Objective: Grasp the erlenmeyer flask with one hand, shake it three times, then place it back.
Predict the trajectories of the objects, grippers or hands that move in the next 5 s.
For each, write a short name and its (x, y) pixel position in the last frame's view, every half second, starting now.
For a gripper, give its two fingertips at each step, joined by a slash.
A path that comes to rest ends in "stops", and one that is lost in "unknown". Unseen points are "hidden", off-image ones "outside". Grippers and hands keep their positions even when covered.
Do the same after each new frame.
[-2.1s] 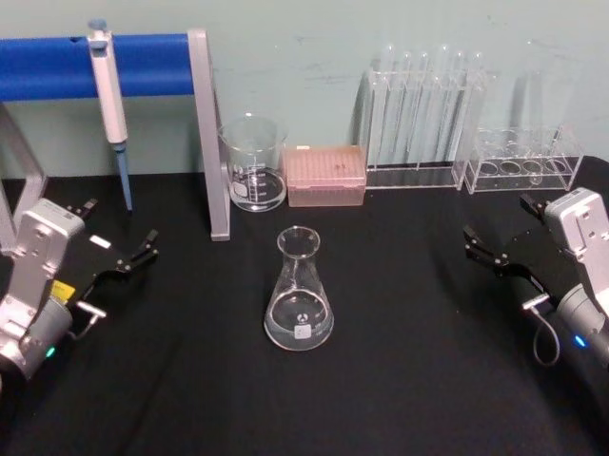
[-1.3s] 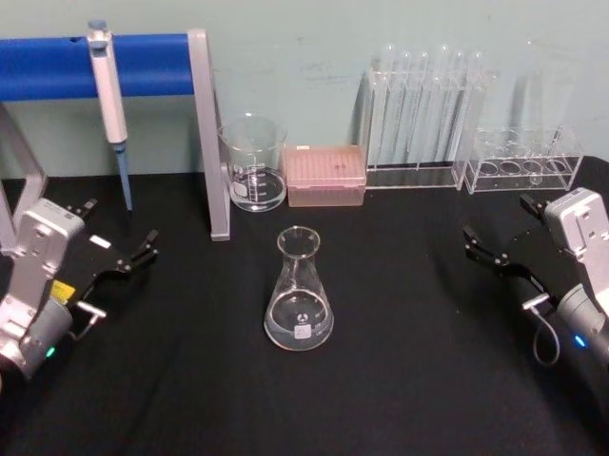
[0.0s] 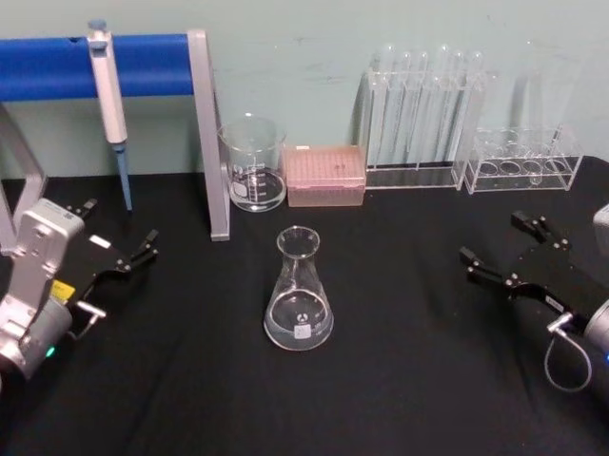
robot's right gripper: (468, 254)/(518, 220) (422, 270)/(464, 228) (368, 284)/(404, 239) (337, 289)/(369, 244) (309, 287)/(338, 242) (292, 283)/(320, 239) (286, 279)/(313, 235) (282, 280)/(308, 236) stops

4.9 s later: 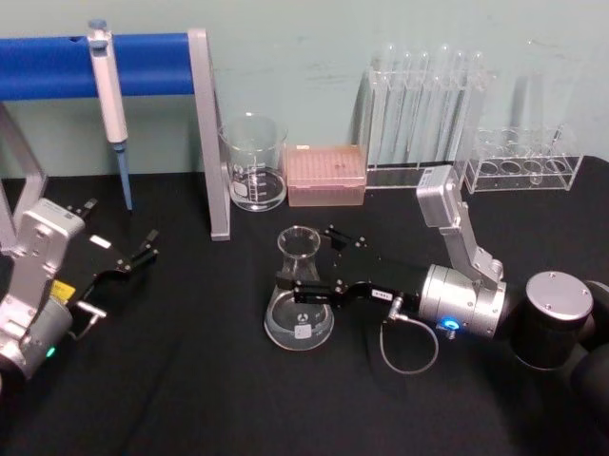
glass erlenmeyer flask: (299, 292) (299, 290) (300, 290) (298, 291) (306, 253) (345, 194) (340, 196) (334, 198) (291, 215) (290, 216) (377, 190)
robot's right gripper: (282, 278)/(309, 235) (286, 269)/(303, 242) (289, 265)/(301, 246) (287, 266)/(299, 246) (300, 220)/(317, 203) (341, 164)/(363, 150) (367, 156)/(391, 145) (331, 167)/(353, 153) (260, 197)/(279, 177) (275, 188)/(295, 169) (372, 155)/(397, 143)

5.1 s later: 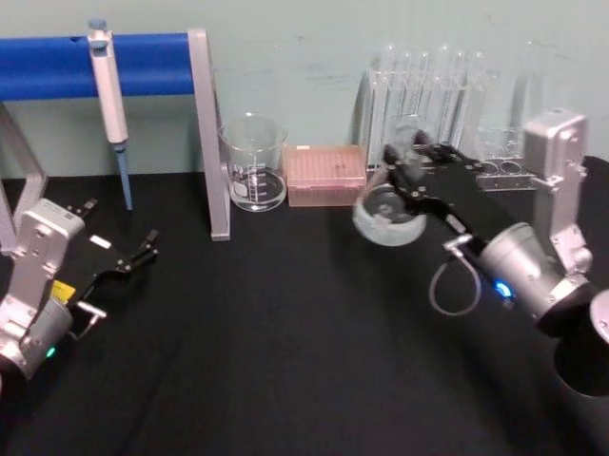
glass erlenmeyer flask: (395, 184) (458, 184) (371, 187) (299, 199) (301, 194) (370, 185) (460, 179) (399, 182) (313, 199) (298, 212) (298, 231)
robot's right gripper: (390, 153)/(415, 142) (458, 152)/(486, 145) (366, 157)/(390, 145) (283, 171)/(304, 154) (282, 168)/(304, 152) (379, 145)/(404, 133) (479, 146)/(508, 139) (402, 149)/(429, 138) (299, 171)/(322, 154) (286, 183)/(307, 165) (287, 201)/(307, 182)

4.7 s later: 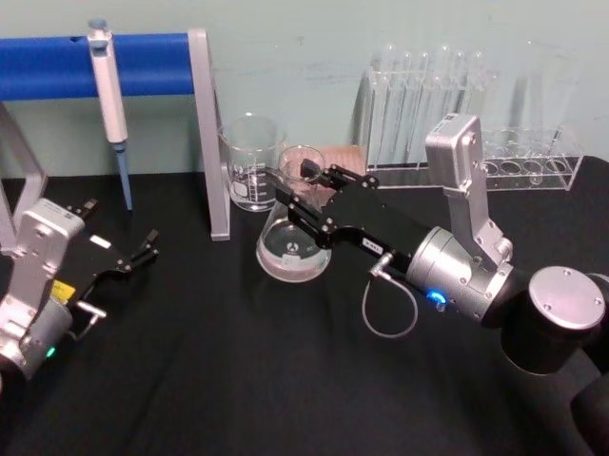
glass erlenmeyer flask: (296, 218) (300, 240) (302, 264) (303, 283) (306, 295) (308, 299) stops
robot's right gripper: (286, 189)/(307, 171) (289, 209)/(308, 190) (293, 238)/(310, 219) (290, 258)/(306, 238) (294, 269)/(309, 249) (296, 274)/(310, 255) (296, 276)/(311, 256) (296, 276)/(311, 256) (293, 282)/(314, 253) (288, 290)/(321, 246) (289, 290)/(321, 246)

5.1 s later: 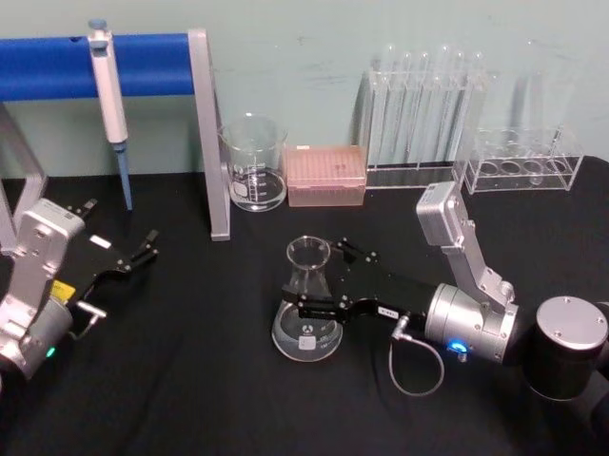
robot's right gripper: (290, 291)/(322, 247) (302, 300)/(334, 255) (346, 319)/(377, 274) (388, 252)/(432, 214) (406, 200)/(461, 169) (409, 226)/(463, 202) (412, 251)/(464, 229) stops

